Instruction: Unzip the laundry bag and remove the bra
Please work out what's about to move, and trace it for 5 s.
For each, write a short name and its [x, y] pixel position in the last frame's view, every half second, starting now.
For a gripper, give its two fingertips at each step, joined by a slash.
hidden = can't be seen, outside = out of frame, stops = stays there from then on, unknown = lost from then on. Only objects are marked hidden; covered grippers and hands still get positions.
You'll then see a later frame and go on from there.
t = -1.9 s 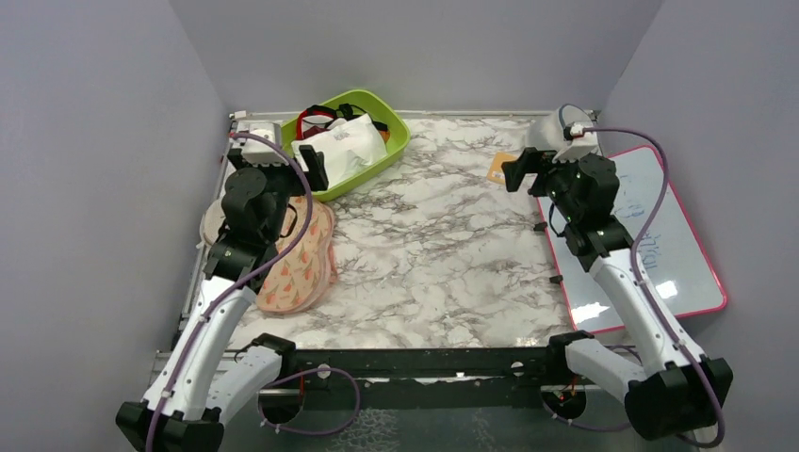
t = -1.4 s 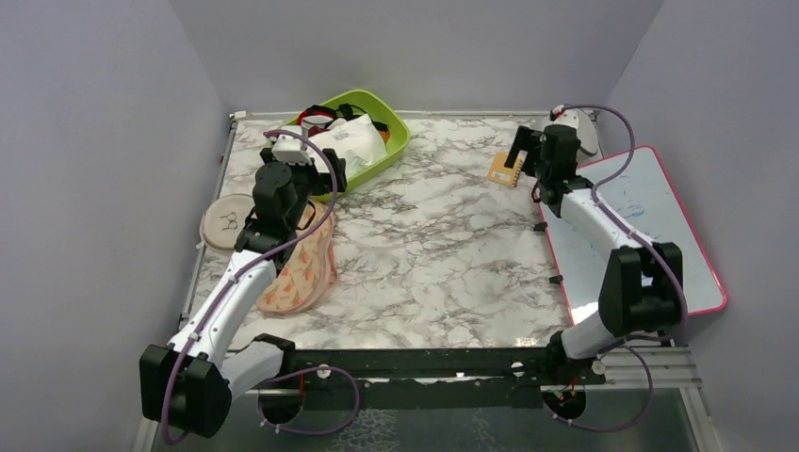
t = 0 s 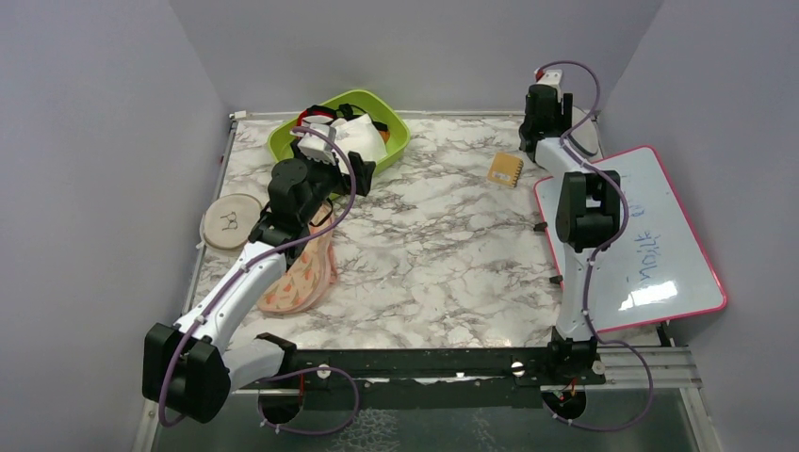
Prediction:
white mesh laundry bag: [559, 135] [562, 136] [528, 122] [506, 179] [491, 240] [484, 250] [493, 248] [489, 250] [466, 258] [426, 266] [419, 266]
robot's left gripper: [337, 152]/[375, 162] [338, 154]/[375, 163] [331, 157]/[370, 164] [330, 156]/[368, 162] [345, 164]/[381, 170] [352, 167]/[387, 175] [377, 177]/[410, 190] [379, 180]/[412, 194] [379, 180]/[412, 194] [379, 180]/[412, 195] [384, 190]/[417, 206]
robot's right gripper: [548, 119]/[569, 119] [553, 117]/[554, 117] [544, 83]/[545, 84] [505, 174]/[506, 174] [477, 236]/[479, 236] [454, 233]/[466, 231] [500, 189]/[534, 196] [510, 231]/[538, 242] [465, 259]/[482, 266] [429, 271]/[442, 276] [427, 281]/[434, 276]

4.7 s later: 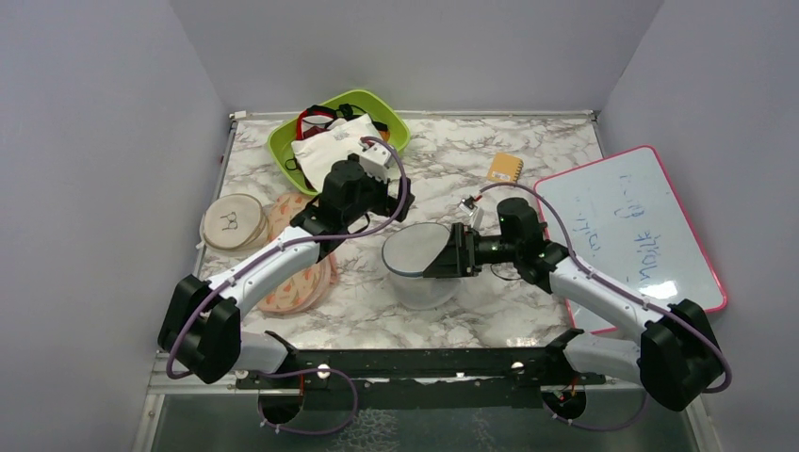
white mesh laundry bag: [421, 266] [418, 266] [434, 264] [445, 268] [447, 270] [447, 269] [426, 272] [398, 268] [399, 271] [402, 275] [403, 276]
robot's left gripper: [380, 180]/[414, 197] [392, 210]/[422, 225] [396, 233]/[423, 247] [425, 228]/[457, 241] [471, 246]/[497, 255] [461, 249]/[491, 266] [440, 252]/[446, 256] [405, 237]/[409, 241] [409, 247]/[412, 252] [411, 253]/[414, 258] [413, 255]/[415, 261]
robot's right gripper: [424, 272]/[435, 274] [428, 283]/[434, 275] [438, 255]/[457, 246] [494, 197]/[527, 194] [554, 190]/[591, 191] [568, 203]/[606, 205] [565, 205]/[602, 207] [505, 214]/[540, 208] [433, 265]/[438, 245] [433, 266]/[431, 256] [433, 265]/[431, 258]

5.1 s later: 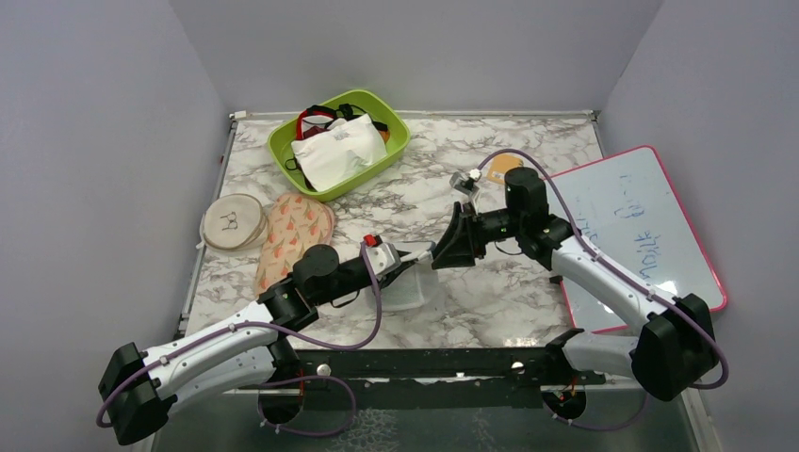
robot's left gripper: [413, 255]/[415, 261] [413, 256]/[416, 261] [415, 259]/[417, 264] [405, 242]/[415, 258] [404, 231]/[427, 251] [406, 253]/[423, 261] [411, 261]/[424, 268] stops
robot's right gripper: [432, 264]/[430, 257] [430, 259]/[429, 256] [428, 259]/[428, 259] [421, 244]/[421, 244] [422, 251]/[422, 251] [425, 260]/[425, 259] [425, 262]/[425, 262] [425, 263]/[425, 262] [423, 250]/[423, 249] [416, 236]/[416, 235] [426, 225]/[426, 224]

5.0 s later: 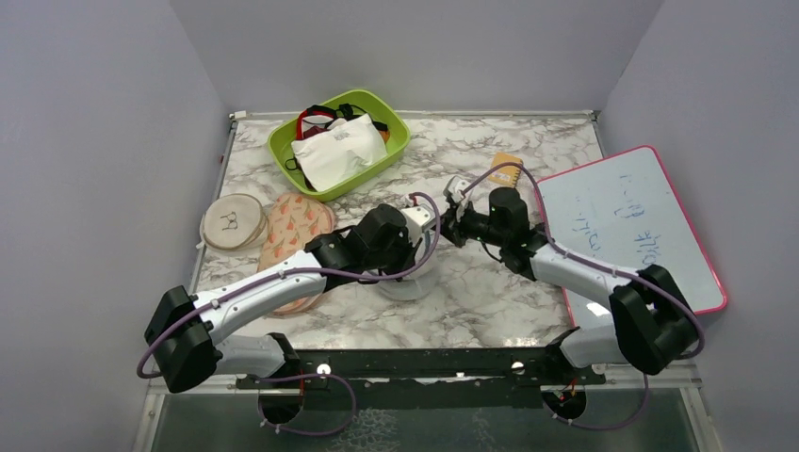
white mesh laundry bag: [404, 262] [398, 263] [391, 264] [386, 265] [386, 265] [388, 266] [393, 270] stops
robot's left gripper: [412, 262]/[414, 264] [398, 275]/[399, 276] [389, 275]/[400, 282] [405, 240]/[422, 248] [397, 247]/[417, 254] [407, 251]/[411, 252] [404, 257]/[406, 259] [405, 262]/[406, 264] stops
robot's right gripper: [429, 224]/[429, 223] [442, 237]/[442, 236] [426, 255]/[431, 250] [416, 273]/[419, 271] [415, 277]/[418, 274] [417, 276]/[422, 271] [420, 252]/[429, 238] [424, 263]/[424, 255] [417, 261]/[419, 247] stops

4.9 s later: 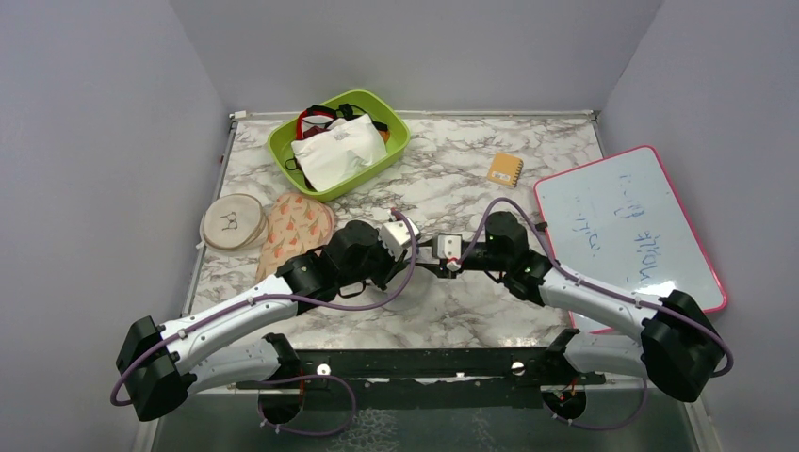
robot's left gripper: [405, 263]/[407, 265] [405, 263]/[407, 265] [406, 262]/[407, 265] [406, 262]/[407, 265] [406, 262]/[407, 265] [406, 263]/[407, 265] [406, 263]/[408, 266] [405, 264]/[407, 266] [404, 265]/[405, 267] [407, 247]/[423, 262] [411, 256]/[422, 263]
robot's right gripper: [413, 262]/[413, 247] [413, 257]/[413, 249] [416, 256]/[417, 248] [416, 255]/[417, 249] [417, 255]/[417, 249] [416, 255]/[416, 251] [417, 257]/[417, 256] [414, 251]/[415, 250] [425, 241]/[425, 240] [422, 248]/[422, 247] [424, 250]/[425, 249]

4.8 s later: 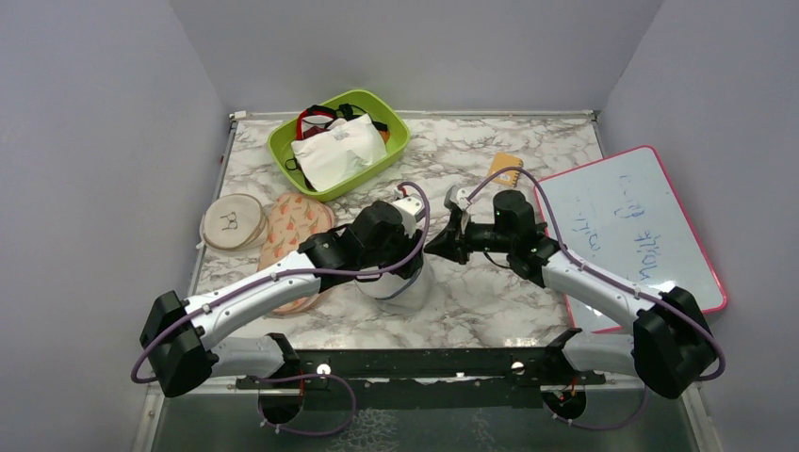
robot's left gripper: [410, 254]/[422, 262] [411, 258]/[421, 264] [412, 259]/[414, 261] [405, 252]/[407, 254] [402, 249]/[404, 251] [397, 244]/[410, 257] [411, 250]/[417, 257] [412, 251]/[414, 253] [414, 242]/[416, 245] [408, 238]/[410, 241] [394, 237]/[411, 255]

